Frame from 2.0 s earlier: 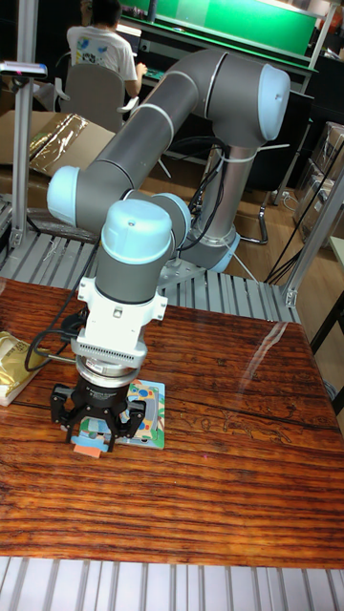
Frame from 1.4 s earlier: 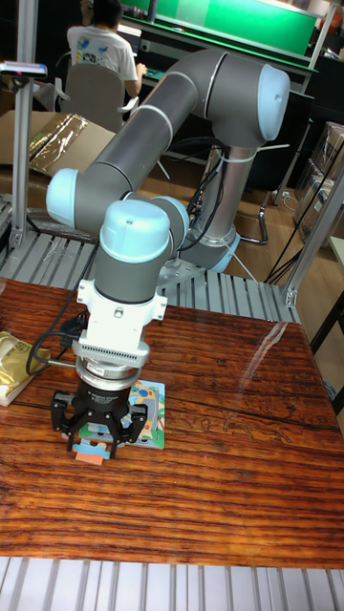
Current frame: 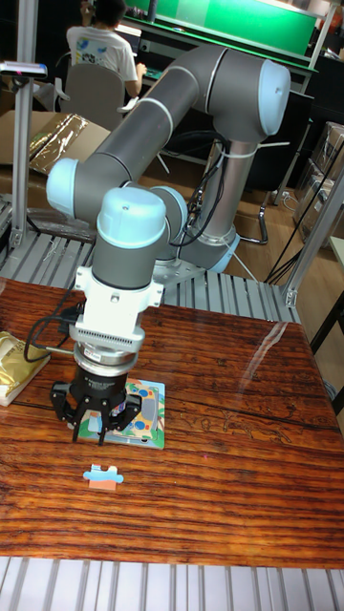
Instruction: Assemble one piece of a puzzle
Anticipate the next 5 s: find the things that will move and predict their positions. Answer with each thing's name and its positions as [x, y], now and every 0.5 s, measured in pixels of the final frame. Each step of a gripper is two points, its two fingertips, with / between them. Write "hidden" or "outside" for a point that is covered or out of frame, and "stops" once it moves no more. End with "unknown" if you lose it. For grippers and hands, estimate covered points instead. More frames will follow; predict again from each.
black two-finger gripper: [75, 441]/[101, 445] [84, 447]/[109, 444] [94, 453]/[117, 444] [97, 460]/[118, 444] [92, 468]/[107, 444] [91, 472]/[103, 445] [95, 474]/[104, 448] [99, 477]/[106, 452] [100, 483]/[106, 457] [102, 488]/[107, 462] [102, 490]/[107, 465]

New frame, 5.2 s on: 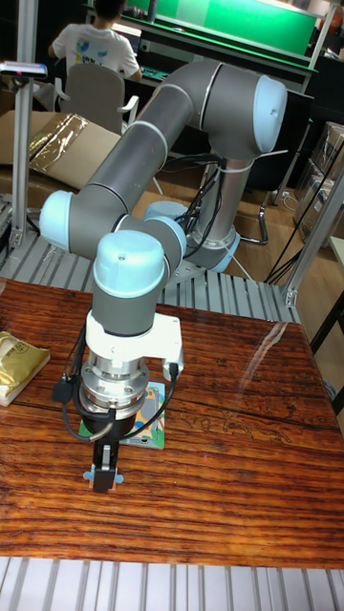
blue and orange puzzle piece: [103, 477] [104, 475] [104, 474] [104, 474] [104, 474] [104, 474] [103, 473] [102, 472] [99, 468] [89, 456] [79, 443]
black two-finger gripper: [102, 491]/[107, 466] [101, 488]/[106, 463] [100, 486]/[106, 461] [102, 488]/[107, 462] [103, 490]/[108, 464] [104, 490]/[109, 464] [103, 488]/[108, 463] [101, 485]/[107, 462] [98, 480]/[105, 458] [86, 467]/[98, 447] [74, 452]/[90, 435]

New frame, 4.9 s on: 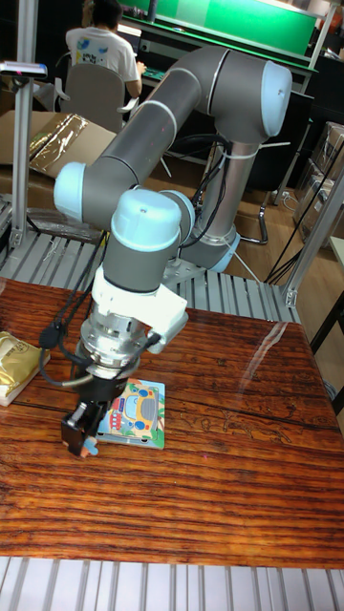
blue and orange puzzle piece: [80, 445] [76, 435] [71, 426] [71, 416] [76, 407] [84, 404] [87, 402] [89, 400] [90, 399] stops
black two-finger gripper: [75, 454]/[90, 436] [68, 443]/[87, 429] [60, 431]/[83, 422] [58, 420]/[83, 416] [62, 411]/[89, 411] [71, 407]/[98, 409] [74, 405]/[101, 408] [76, 403]/[103, 407] [78, 402]/[104, 406] stops

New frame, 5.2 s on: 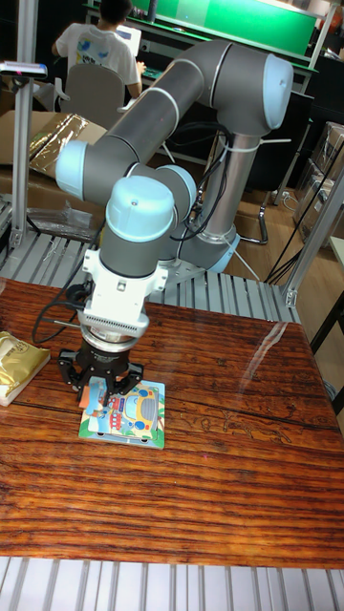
blue and orange puzzle piece: [92, 398] [94, 400] [95, 402] [97, 404] [93, 406] [92, 407] [96, 403] [100, 401] [100, 402] stops
black two-finger gripper: [79, 401]/[105, 406] [80, 402]/[106, 408] [82, 404]/[108, 409] [83, 406]/[109, 411] [80, 409]/[106, 414] [79, 410]/[105, 415] [83, 406]/[109, 410] [87, 403]/[112, 407] [88, 405]/[113, 409] stops

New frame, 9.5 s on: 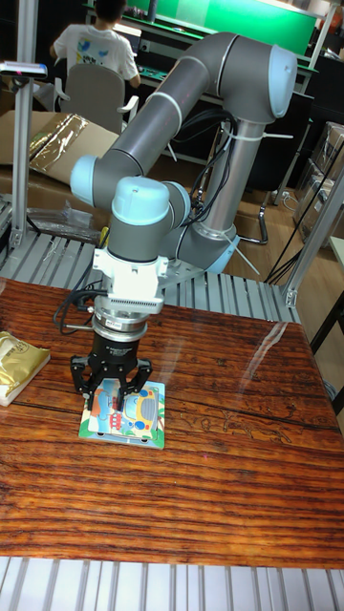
black two-finger gripper: [90, 410]/[119, 411] [95, 410]/[116, 411] [101, 411]/[114, 412] [106, 412]/[112, 413] [111, 418]/[116, 418] [113, 422]/[117, 423] [111, 425]/[114, 425] [109, 426]/[113, 426] [108, 425]/[112, 426] stops

